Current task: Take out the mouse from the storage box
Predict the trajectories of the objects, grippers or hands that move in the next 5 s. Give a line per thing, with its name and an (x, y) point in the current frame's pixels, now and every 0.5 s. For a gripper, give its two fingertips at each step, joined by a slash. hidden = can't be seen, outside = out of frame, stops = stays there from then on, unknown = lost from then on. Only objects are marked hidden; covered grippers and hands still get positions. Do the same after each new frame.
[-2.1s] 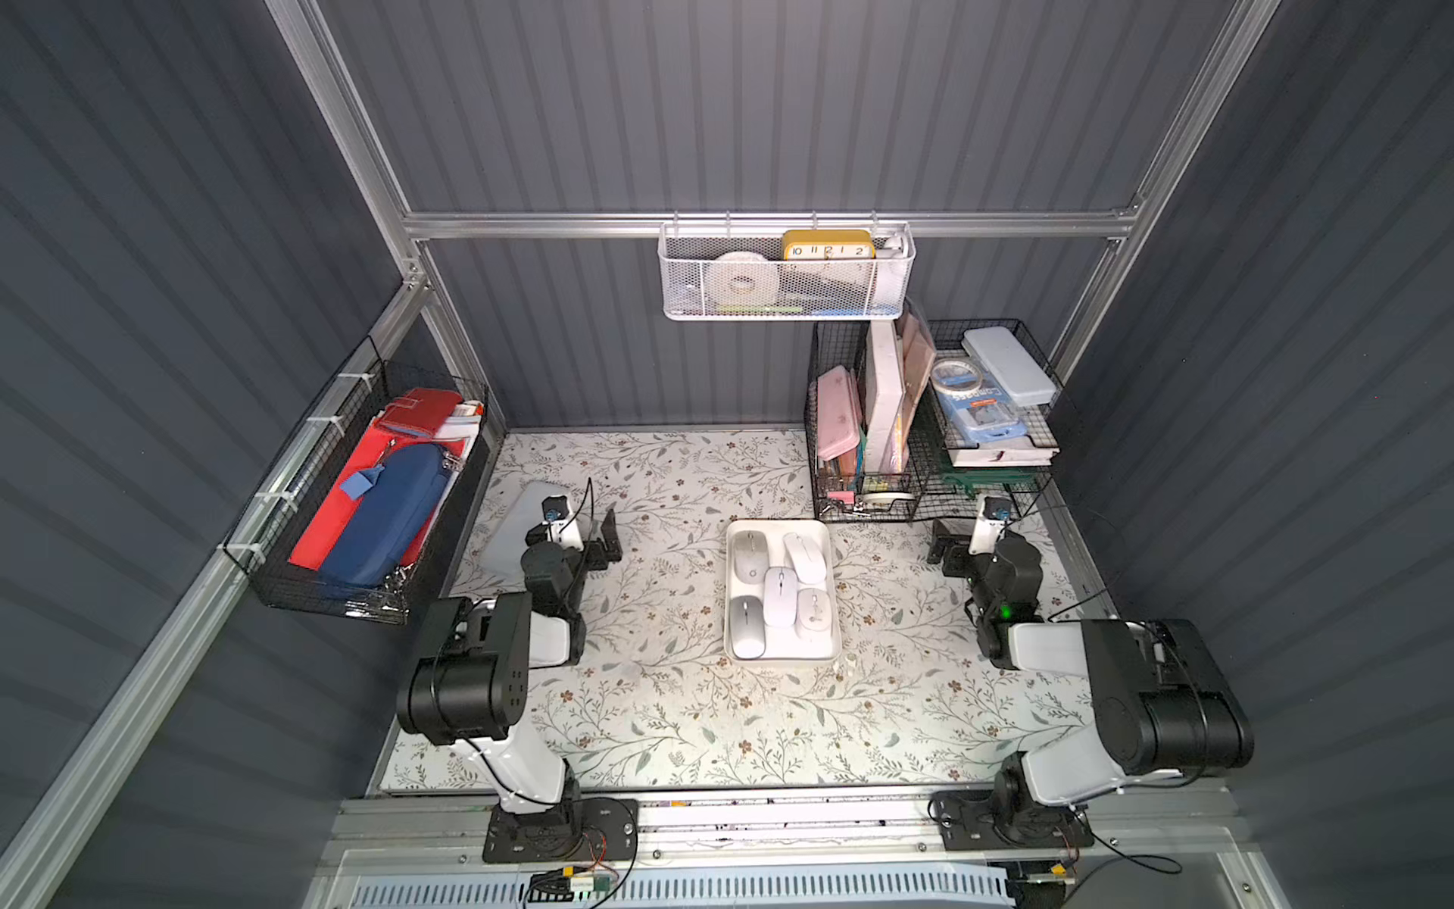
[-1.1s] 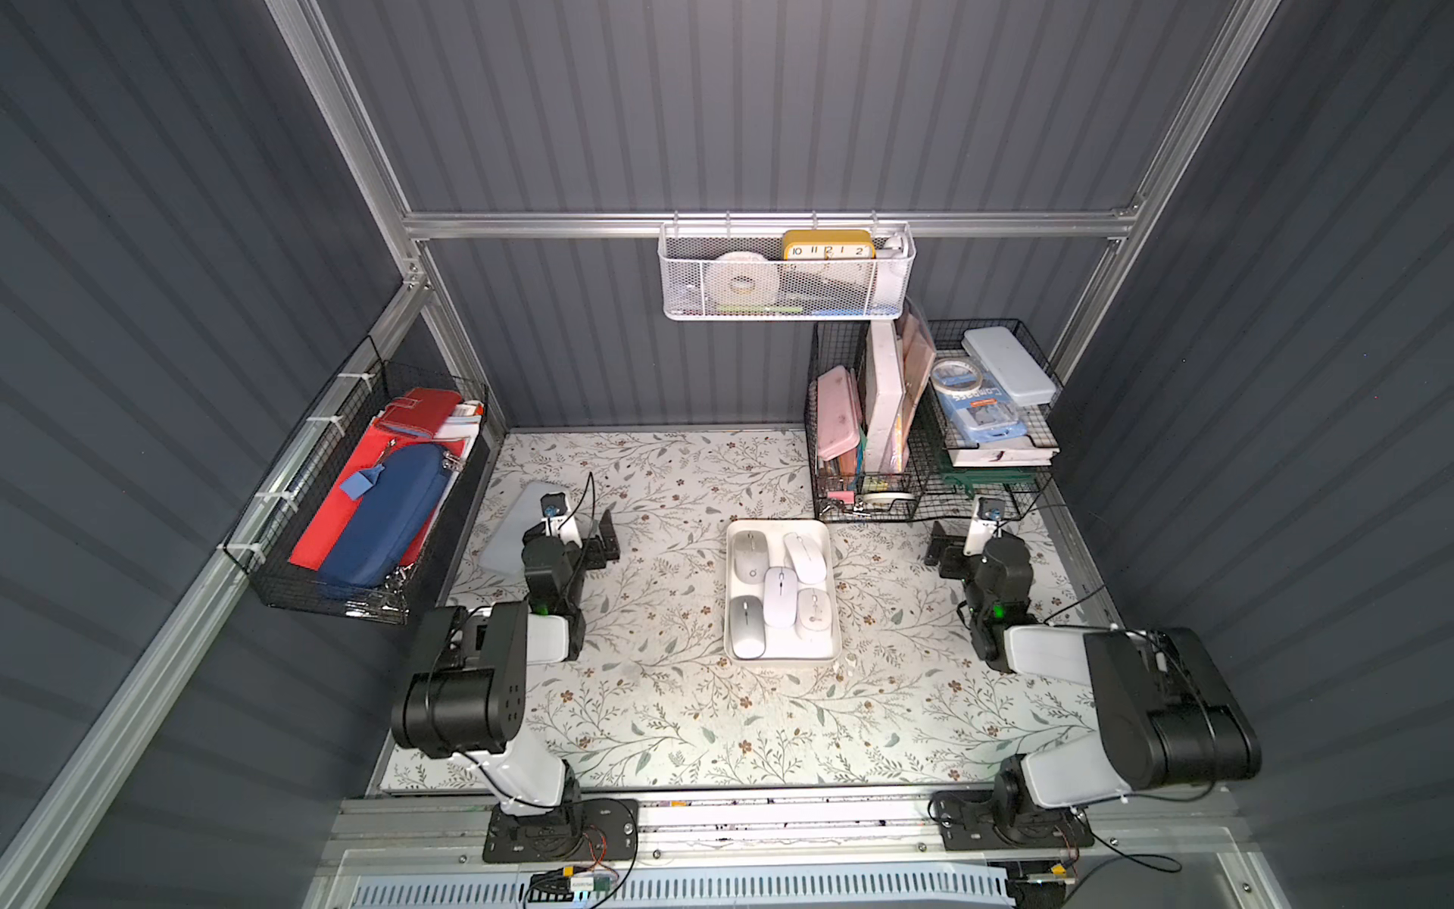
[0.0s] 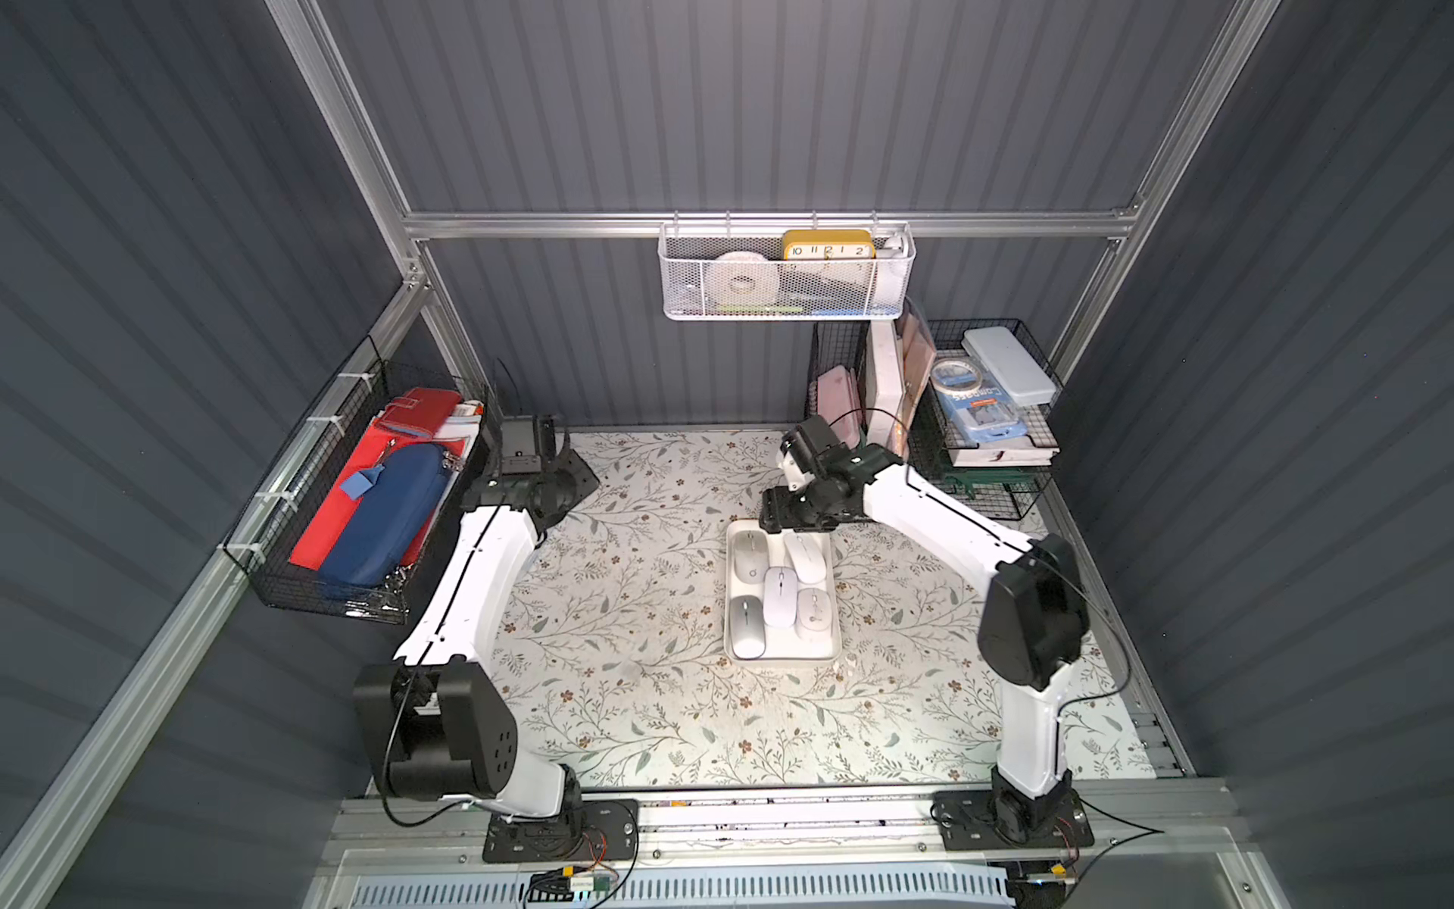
grey mouse: (750, 554) (750, 554) hidden hidden hidden hidden hidden hidden (902, 659) stops
left gripper: (575, 457)/(597, 479) (587, 483)/(607, 508) (592, 486)/(611, 513) (593, 486)/(611, 514) (593, 487)/(611, 514) (596, 491)/(614, 521) (600, 495)/(618, 523) stops
right gripper: (766, 525)/(813, 525) (733, 564)/(780, 560) (730, 568)/(776, 563) (730, 565)/(768, 560) (742, 552)/(778, 548) (824, 593)/(862, 591) (875, 653)/(916, 660) (869, 652)/(921, 663) (838, 591)/(892, 597) (765, 589)/(815, 589) (755, 591)/(802, 591)

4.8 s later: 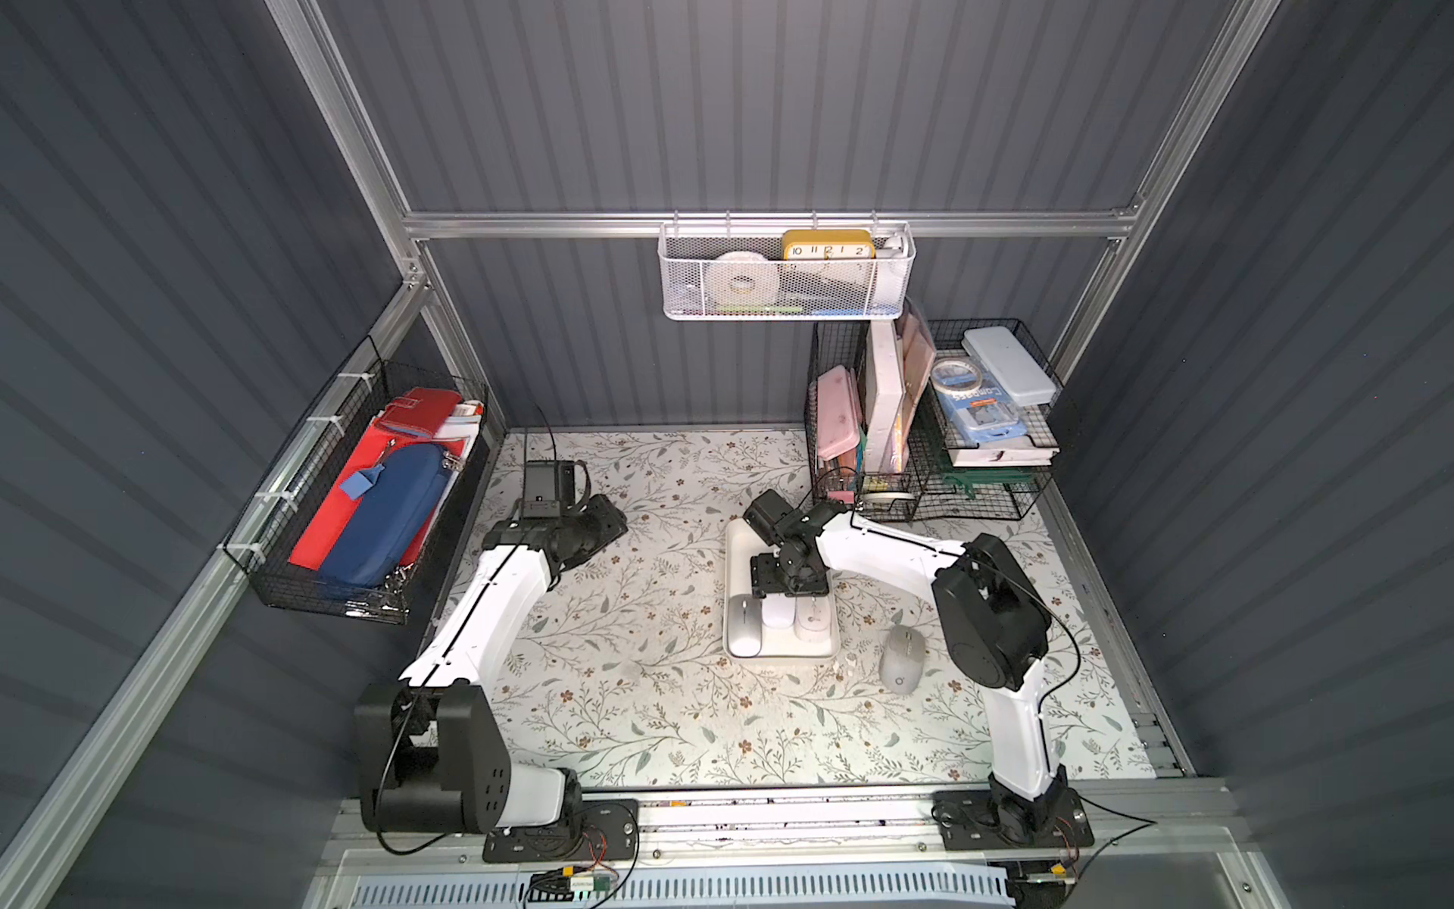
flat lavender-white mouse: (779, 595) (779, 595) (768, 579) (765, 574) (766, 575) (804, 564) (857, 582) (881, 595) stops
right gripper: (757, 591)/(804, 591) (753, 591)/(799, 591) (736, 576)/(786, 573) (738, 577)/(785, 571) (741, 579)/(786, 573) (779, 567)/(824, 564) (832, 580)/(877, 583) (855, 590)/(904, 596) (821, 595)/(872, 597) (758, 609)/(808, 602) (731, 630)/(781, 619)

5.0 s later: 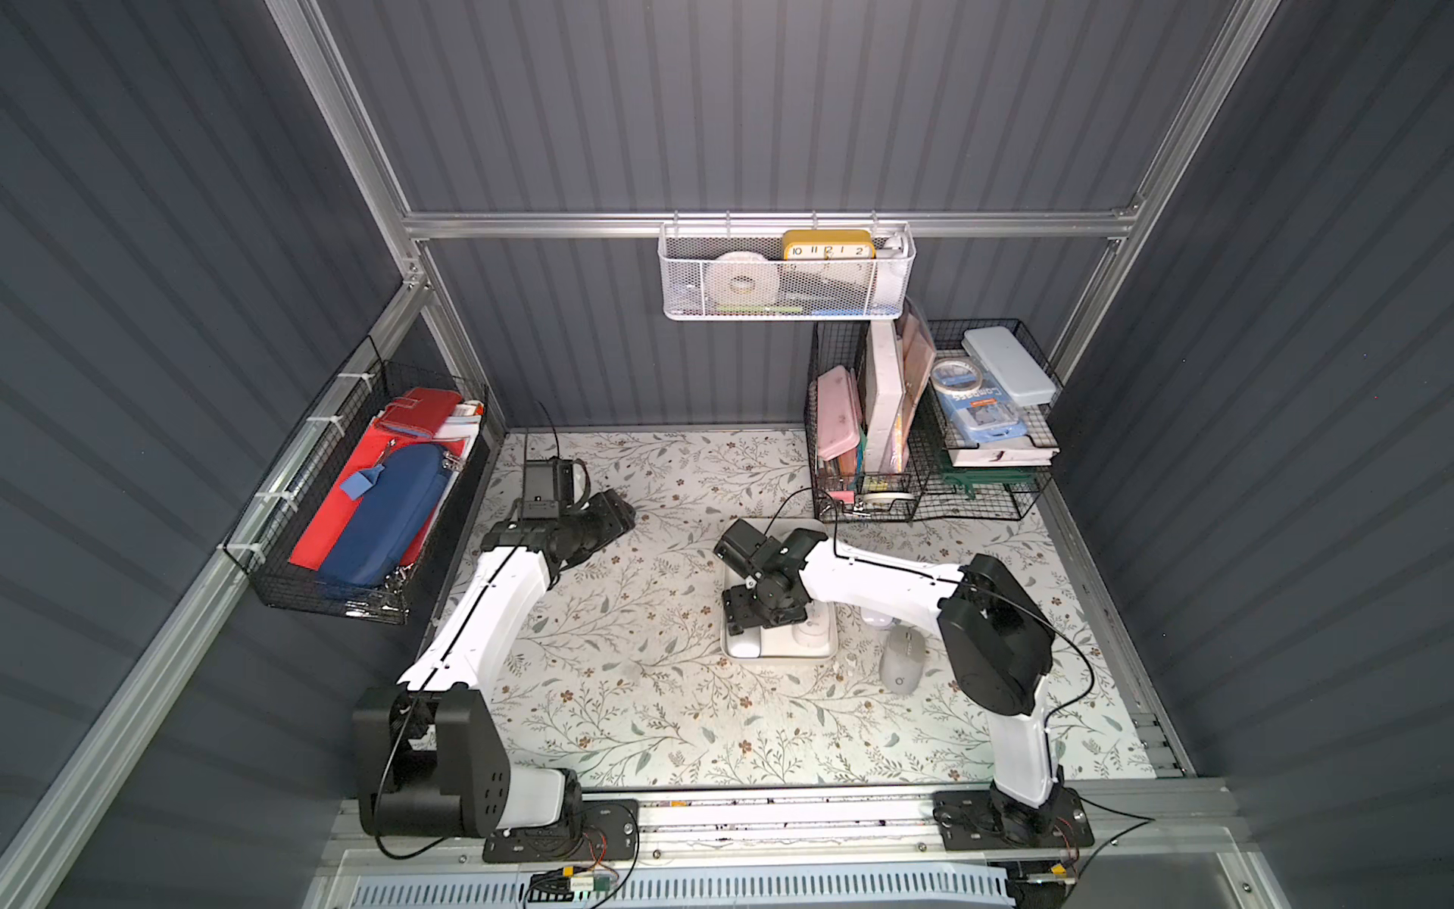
silver mouse: (743, 627) (743, 627) (754, 624) (758, 623) (757, 623) (770, 611) (870, 593) (924, 597) (935, 603) stops
right gripper: (732, 629)/(782, 618) (725, 643)/(772, 629) (732, 638)/(778, 624) (734, 633)/(779, 621) (735, 633)/(779, 622) (748, 626)/(791, 614) (844, 603)/(890, 605) (896, 595)/(944, 606) (906, 597)/(958, 610) (903, 588)/(957, 601) (824, 562)/(876, 563)

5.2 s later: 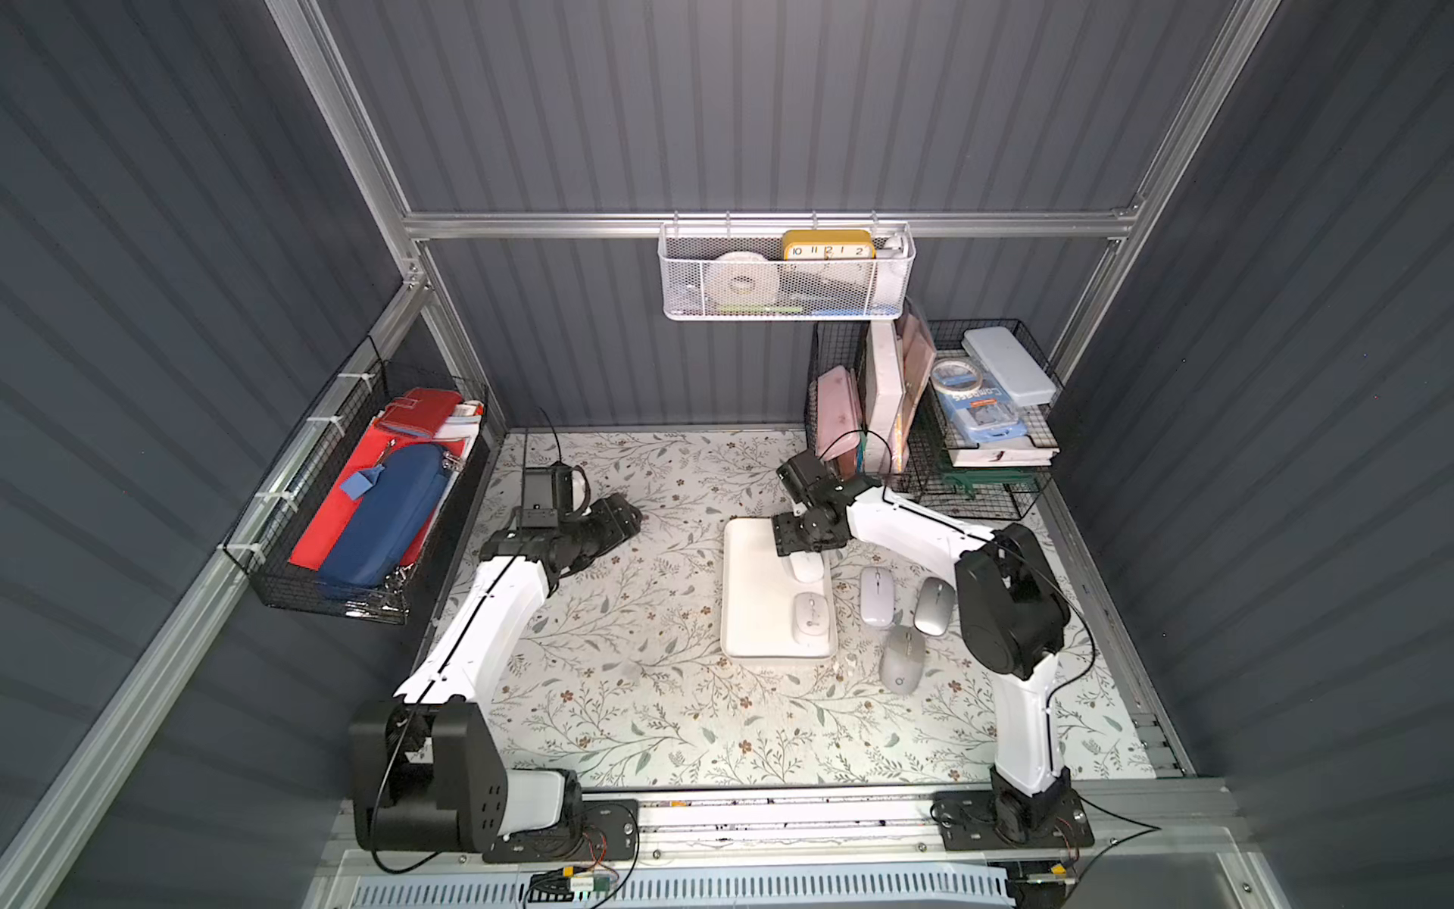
white mouse: (804, 554) (803, 554) (787, 563) (777, 568) (777, 568) (785, 566) (823, 569) (929, 606) (975, 657) stops
right gripper: (779, 550)/(829, 543) (775, 557)/(823, 548) (760, 569)/(809, 556) (752, 576)/(800, 563) (755, 579)/(800, 569) (764, 576)/(808, 569) (800, 574)/(846, 574) (902, 599)/(950, 618) (950, 641)/(998, 672) (950, 639)/(1000, 669) (939, 621)/(996, 653)

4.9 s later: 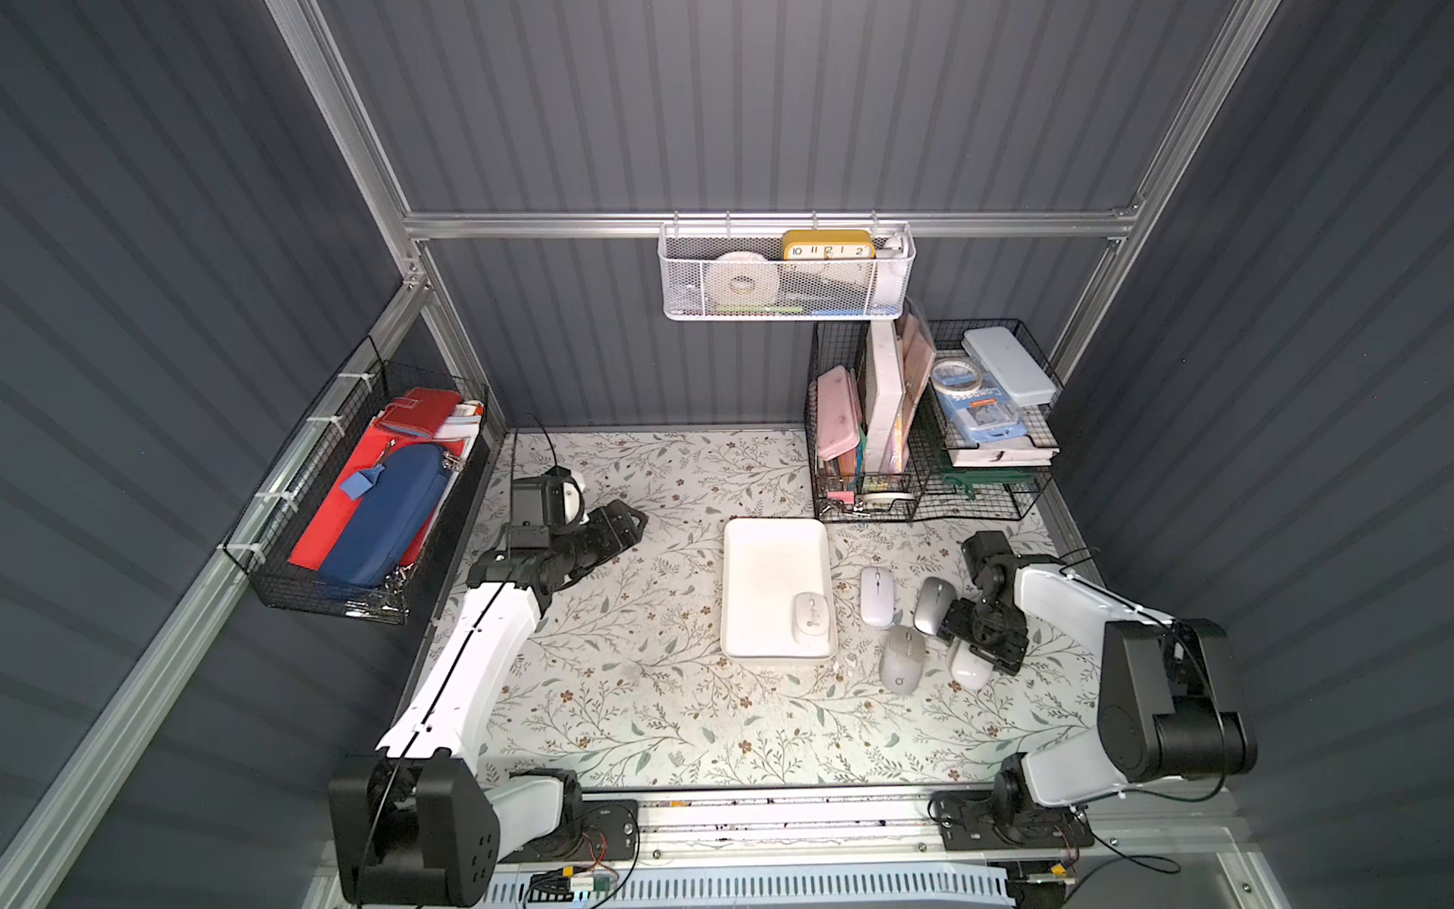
off-white mouse: (811, 616) (811, 616) (811, 616) (810, 616) (803, 612) (788, 604) stops
right gripper: (943, 629)/(1000, 664) (922, 586)/(979, 609) (796, 612)/(851, 615) (776, 620)/(832, 620) (766, 622)/(822, 623) (750, 611)/(807, 614) (757, 611)/(813, 618) (763, 584)/(816, 598) (754, 604)/(809, 607) stops

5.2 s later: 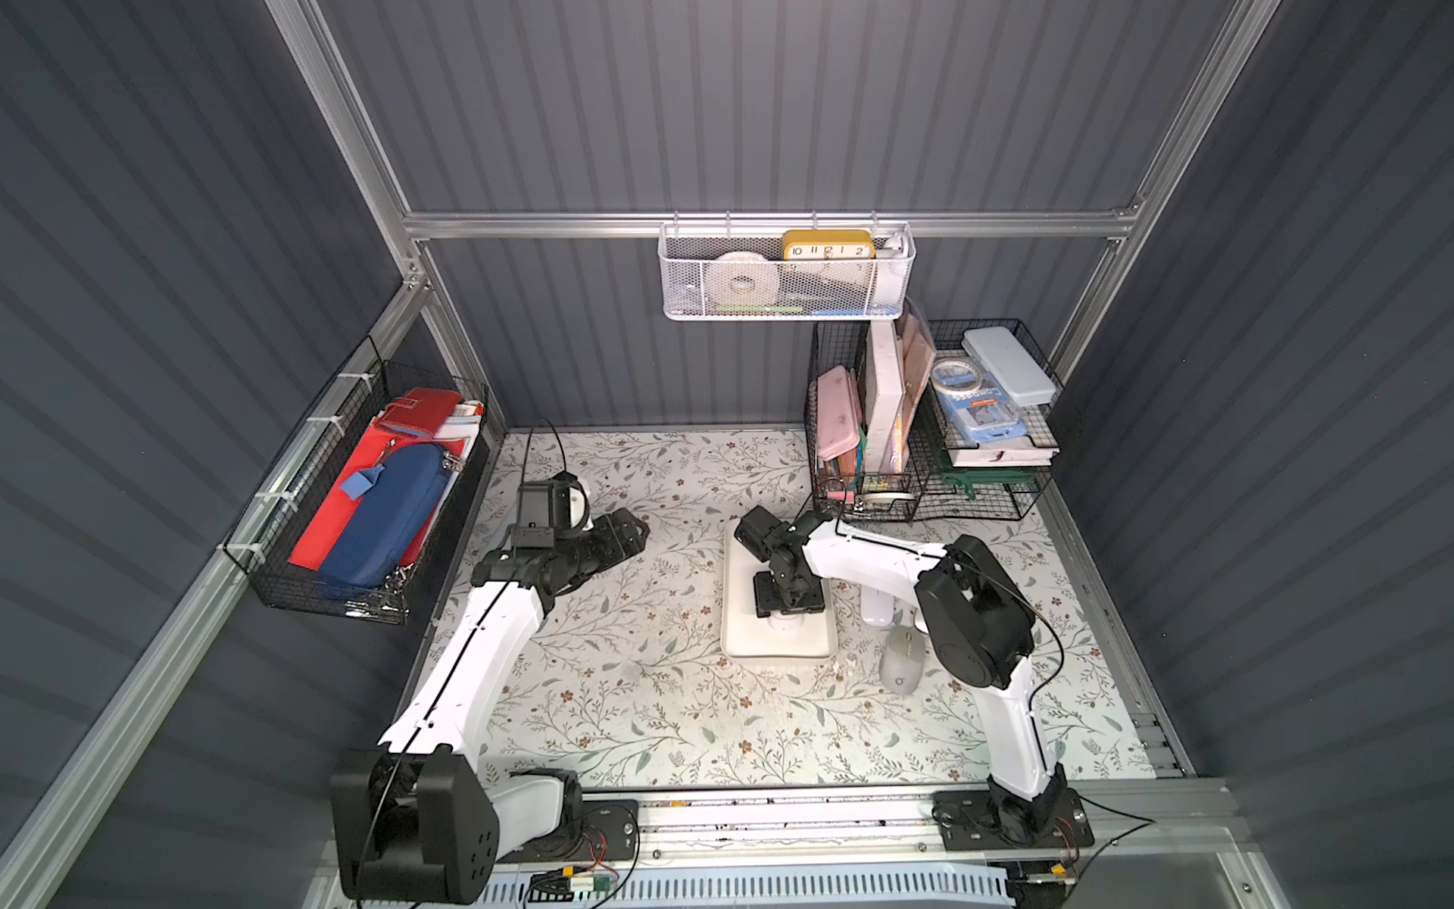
off-white mouse: (782, 600) (783, 598) (805, 599) (848, 635) (866, 687) (857, 697) stops
left gripper: (632, 511)/(647, 539) (632, 511)/(647, 539) (632, 511)/(647, 539) (632, 511)/(647, 539) (632, 511)/(647, 539) (632, 512)/(648, 539) (632, 514)/(650, 541) (617, 448)/(635, 477) (597, 465)/(635, 474) (579, 500)/(627, 499) (568, 518)/(618, 516)
right gripper: (759, 611)/(804, 607) (761, 609)/(806, 605) (781, 610)/(828, 607) (822, 644)/(872, 644) (841, 694)/(891, 696) (826, 704)/(886, 707) (820, 700)/(894, 704) (868, 554)/(925, 562) (906, 517)/(960, 522) (930, 529)/(983, 535) (941, 541)/(993, 548)

